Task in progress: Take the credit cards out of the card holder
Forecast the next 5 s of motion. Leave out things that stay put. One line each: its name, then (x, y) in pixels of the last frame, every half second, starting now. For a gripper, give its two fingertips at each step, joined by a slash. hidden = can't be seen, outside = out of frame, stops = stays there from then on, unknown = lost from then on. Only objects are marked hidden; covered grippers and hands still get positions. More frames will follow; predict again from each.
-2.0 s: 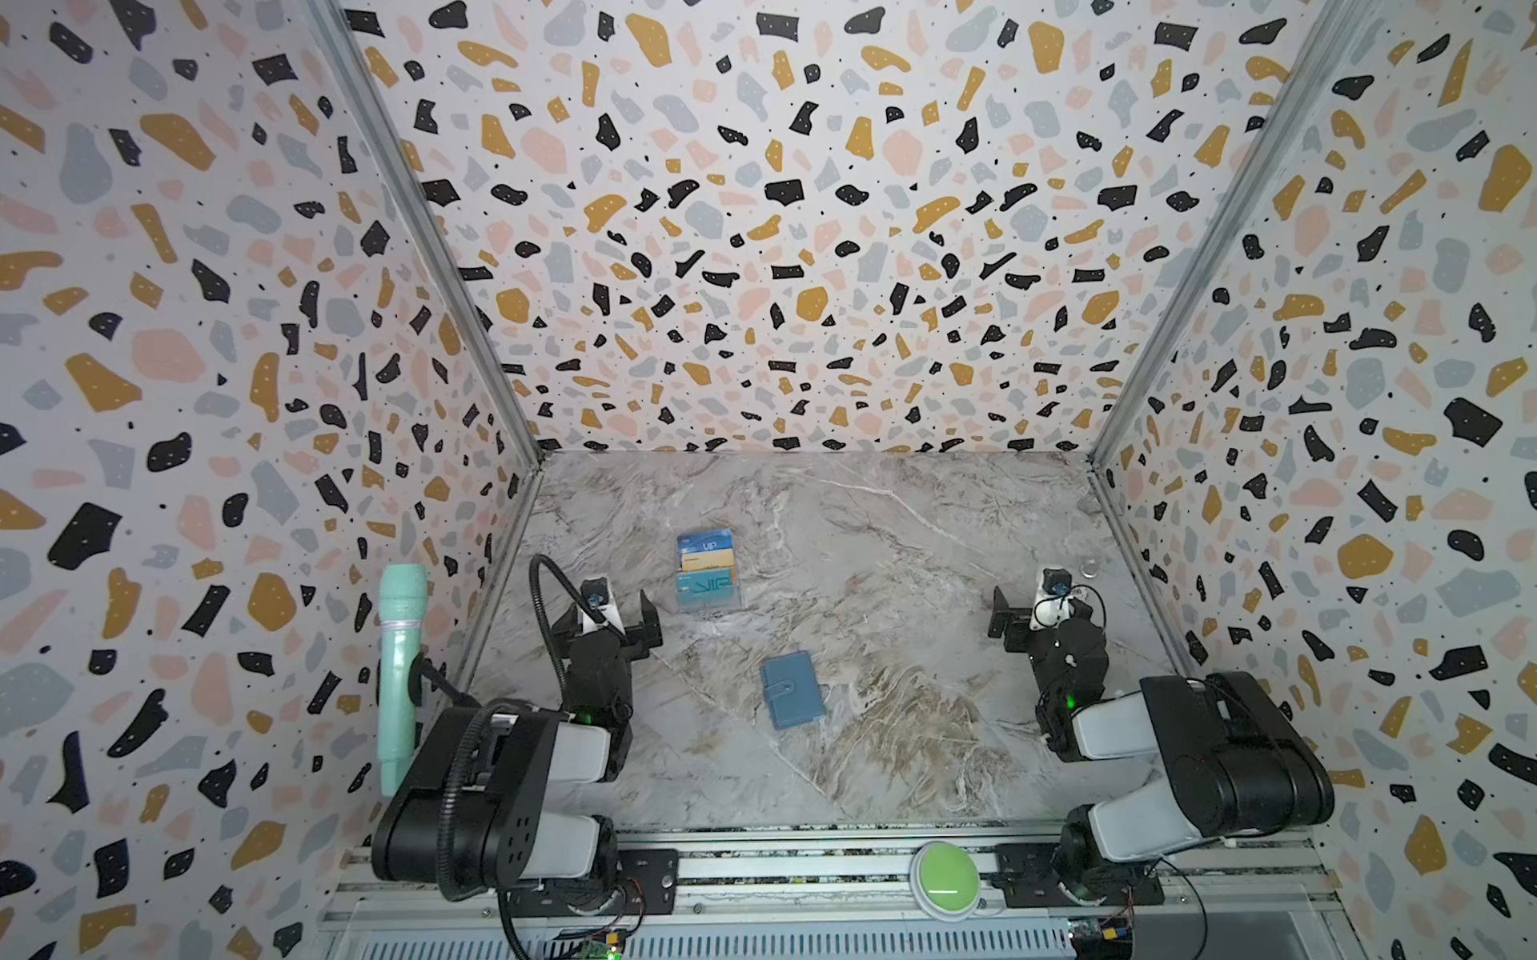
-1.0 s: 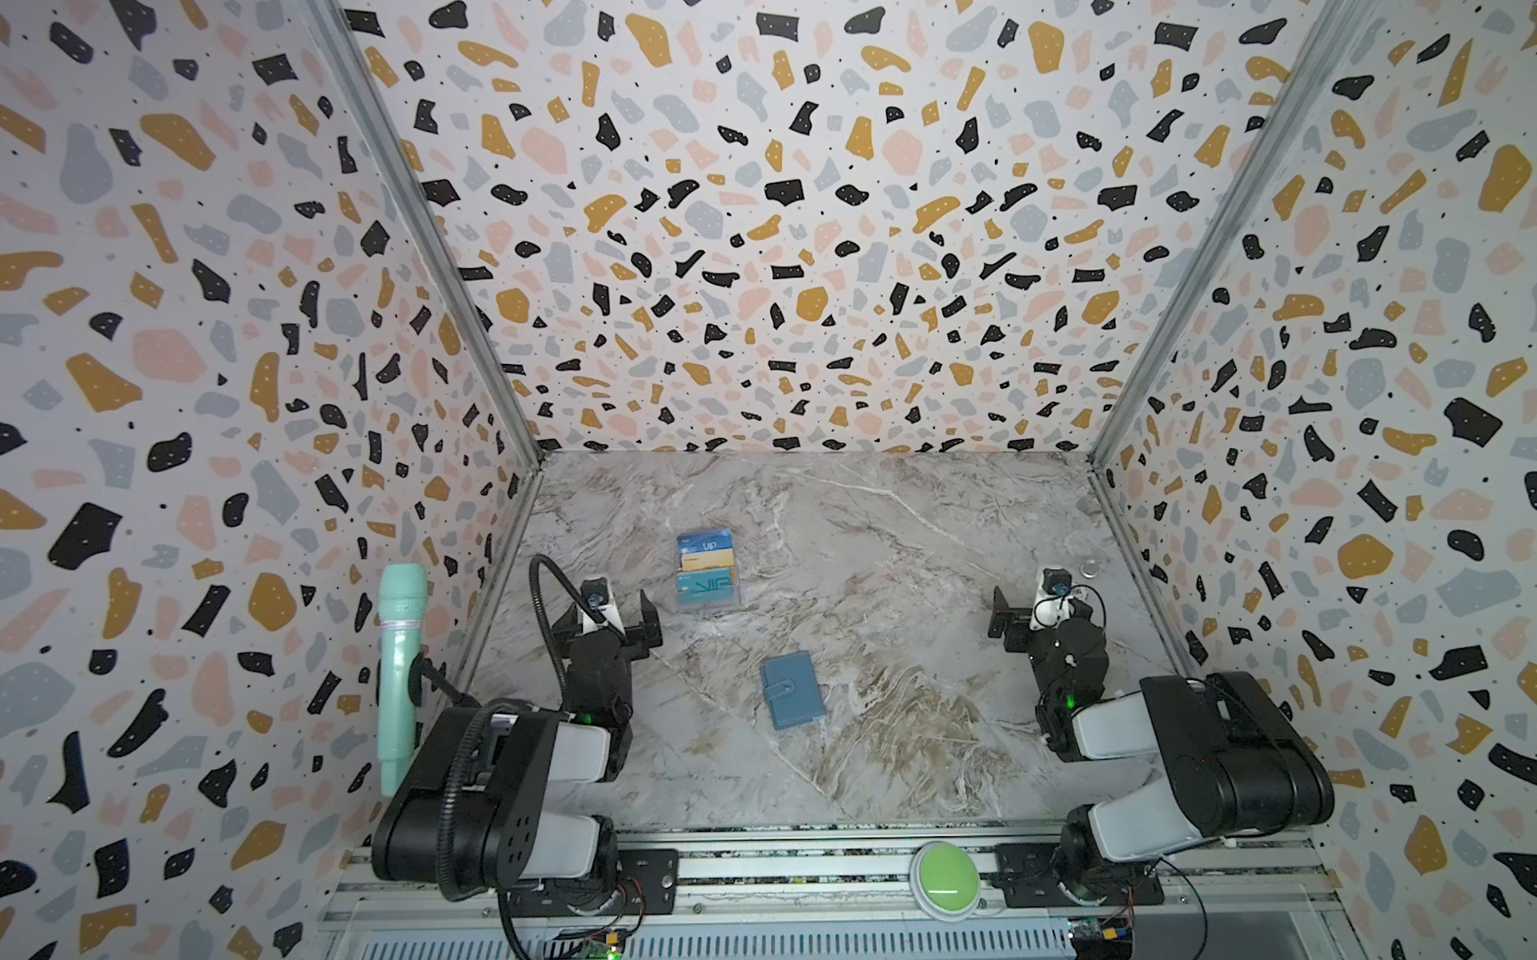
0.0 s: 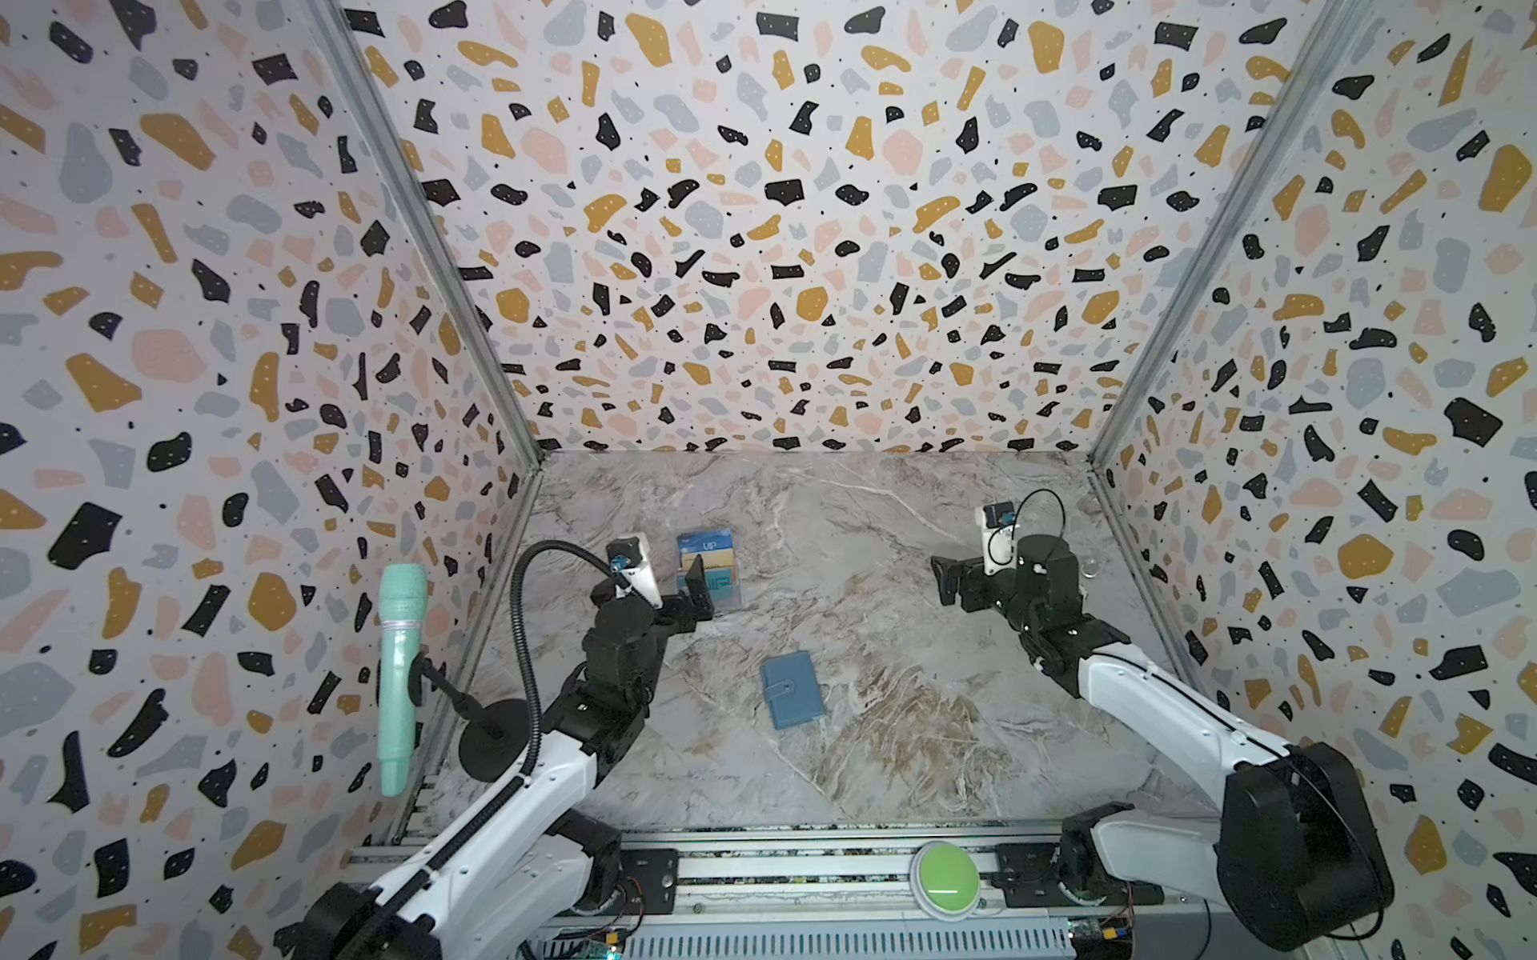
blue card holder: (792, 689) (792, 689) (792, 689) (791, 689) (783, 689) (785, 682) (788, 682) (800, 632) (804, 616) (811, 608) (816, 612)
robot's left gripper: (633, 566)/(697, 559) (708, 629)/(754, 629) (733, 683)/(760, 683) (754, 704)/(771, 705) (759, 706)/(773, 708) (765, 701)/(776, 702) (765, 700)/(777, 701) (774, 622)/(793, 623) (771, 611)/(789, 611) (788, 612)/(807, 611) (791, 612)/(809, 612)
robot's right gripper: (936, 559)/(990, 550) (871, 632)/(906, 620) (818, 681)/(842, 672) (798, 696)/(819, 689) (787, 692)/(804, 689) (786, 685)/(796, 686) (798, 687)/(800, 687) (815, 630)/(818, 629) stops

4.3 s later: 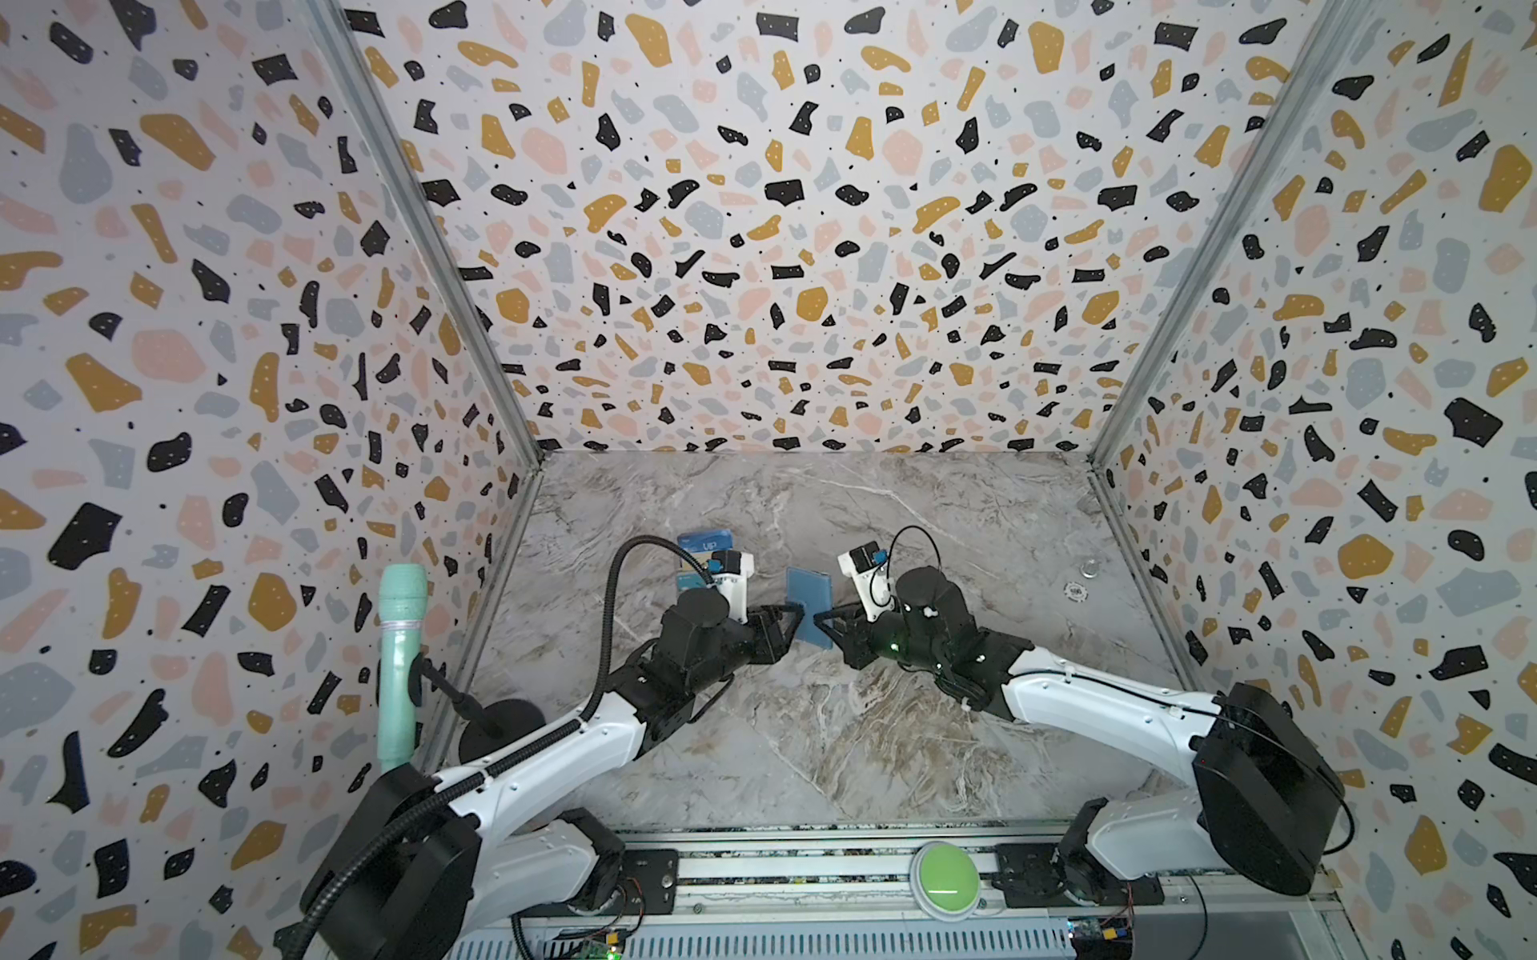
blue card holder: (809, 607) (814, 610) (819, 614) (824, 617) (838, 605) (866, 603) (877, 610) (878, 615) (877, 617) (872, 613) (872, 631)
robot's left gripper: (783, 612)/(803, 611) (792, 611)/(810, 610) (799, 613)/(811, 612) (800, 610)/(802, 610) (794, 607)/(796, 607) (803, 611)/(822, 614) (827, 604)/(842, 610) (840, 604)/(846, 607) (849, 608)/(852, 611) (846, 609)/(847, 609) (850, 625)/(851, 625)
robot's right gripper: (816, 618)/(820, 616) (815, 620)/(819, 618) (818, 628)/(822, 625) (828, 630)/(832, 627) (849, 616)/(852, 614) (881, 616)/(882, 613) (890, 623)/(890, 620) (893, 630)/(892, 627) (893, 628)/(891, 625) stops

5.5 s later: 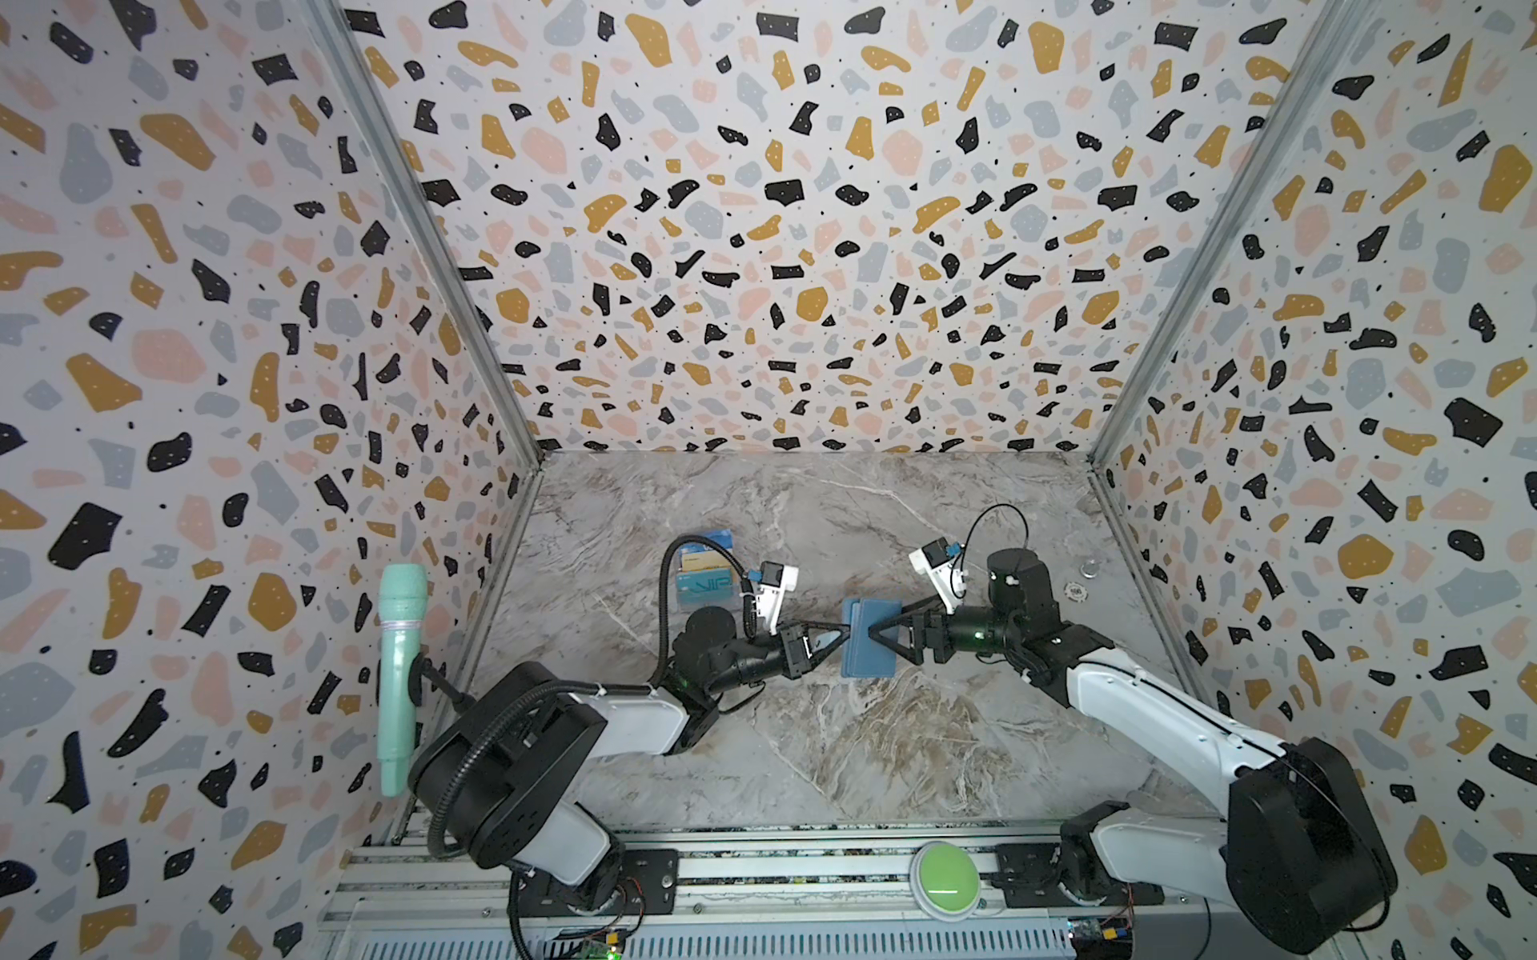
blue card holder: (869, 636) (867, 636) (850, 622) (845, 618) (855, 619) (857, 636) (854, 658) (851, 676) (835, 685) (819, 690) (816, 691)
robot's left gripper: (850, 632)/(851, 632) (848, 630)/(848, 630) (832, 617)/(833, 617) (825, 612)/(826, 612) (823, 614)/(824, 614) (823, 625)/(823, 625) (815, 651)/(816, 651) (805, 671)/(806, 671) (786, 685)/(793, 685) (763, 684)/(777, 685) (777, 672)/(785, 674)
robot's right gripper: (871, 631)/(893, 617) (867, 610)/(898, 594) (833, 642)/(870, 624) (847, 628)/(871, 618) (876, 614)/(883, 612) (894, 628)/(895, 628) (885, 654)/(886, 654) (884, 670)/(886, 670) (881, 678)/(889, 676) (865, 648)/(876, 643) (812, 668)/(824, 660)

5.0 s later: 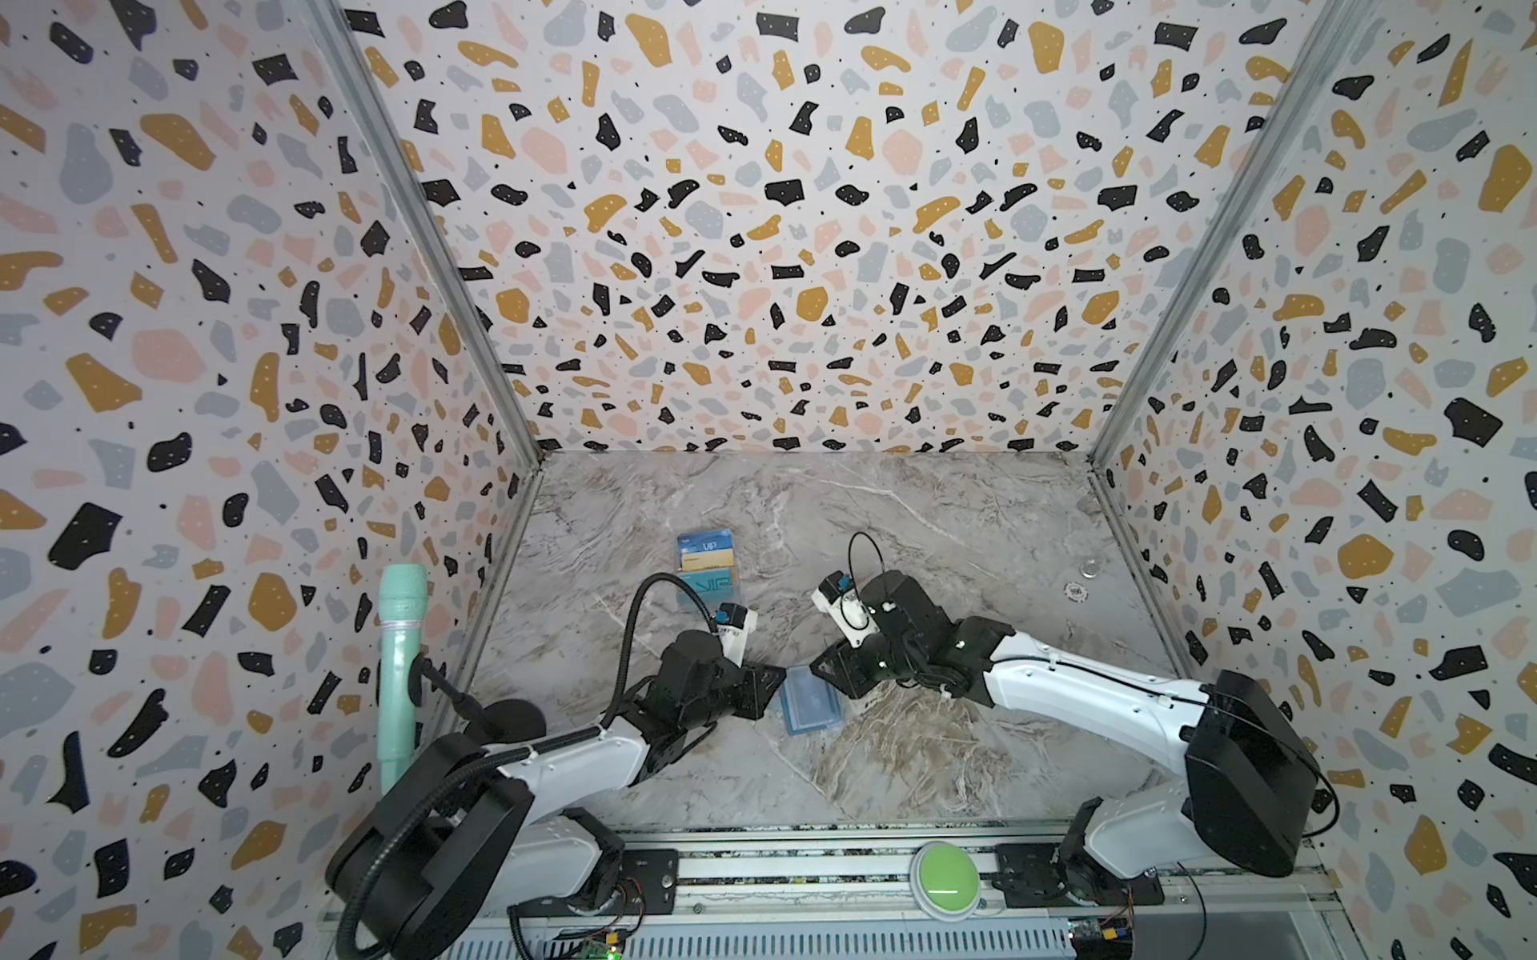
robot's right gripper: (812, 669)/(824, 660) (817, 678)/(826, 673) (845, 676)/(852, 673) (847, 681)/(854, 678) (815, 680)/(836, 668) (799, 705)/(826, 686) (799, 701)/(824, 683) (807, 697)/(832, 679) (789, 703)/(818, 680) (795, 709)/(822, 687) (804, 701)/(829, 682)

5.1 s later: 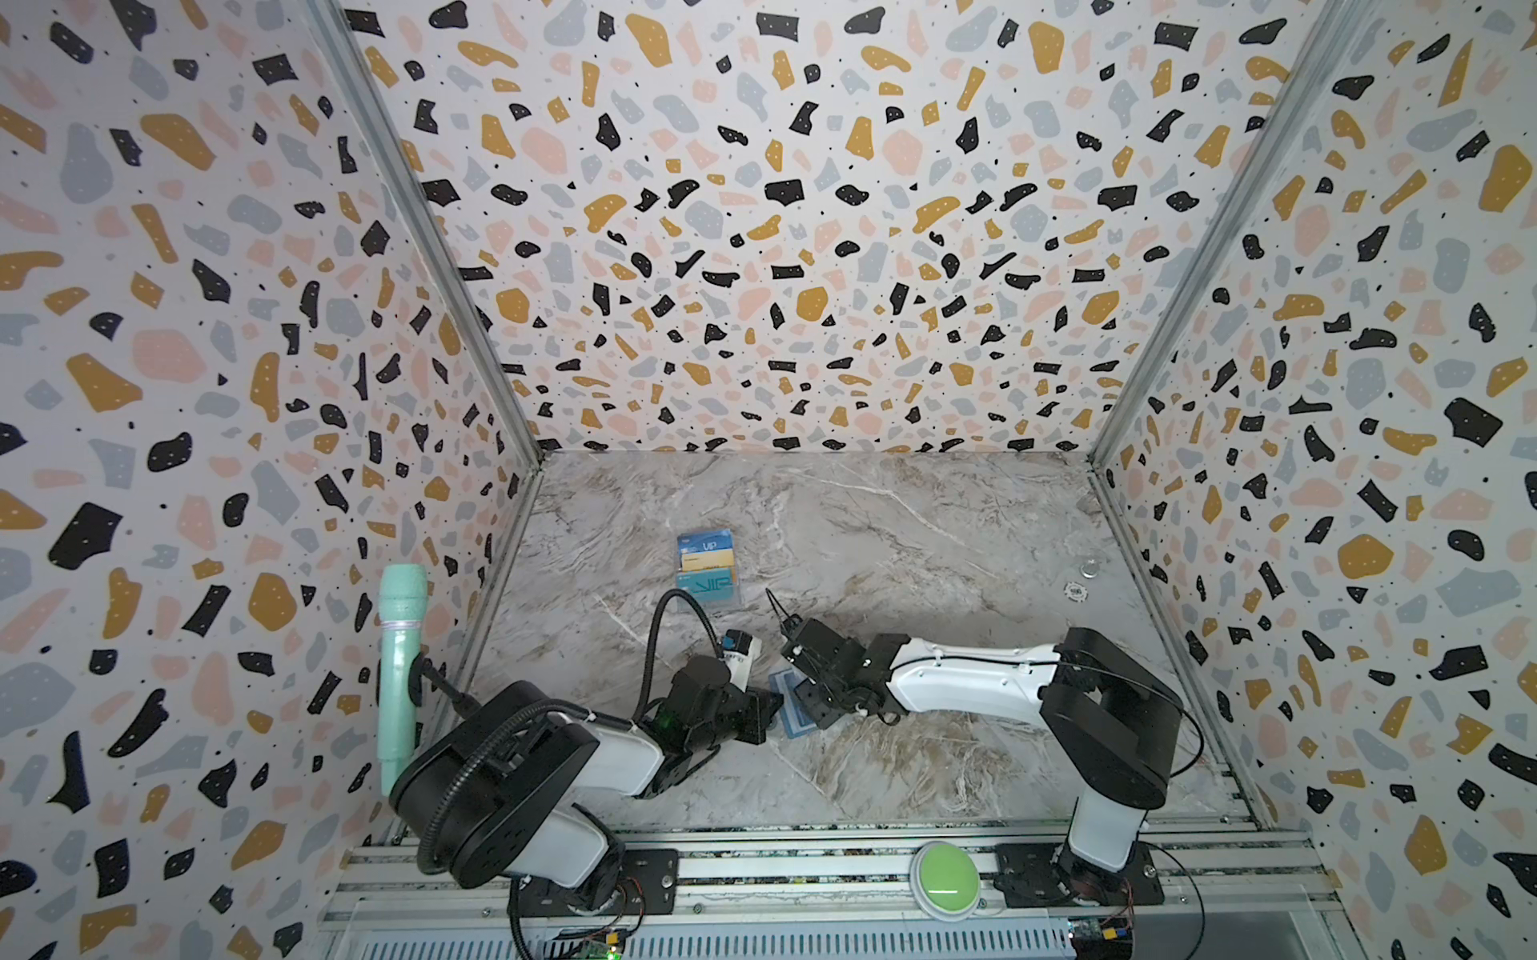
robot's right gripper: (809, 698)/(833, 679) (834, 690)/(857, 672) (854, 678)/(878, 662) (862, 671)/(887, 657) (835, 664)/(859, 651) (855, 685)/(878, 674) (824, 693)/(845, 682) (815, 694)/(833, 686) stops

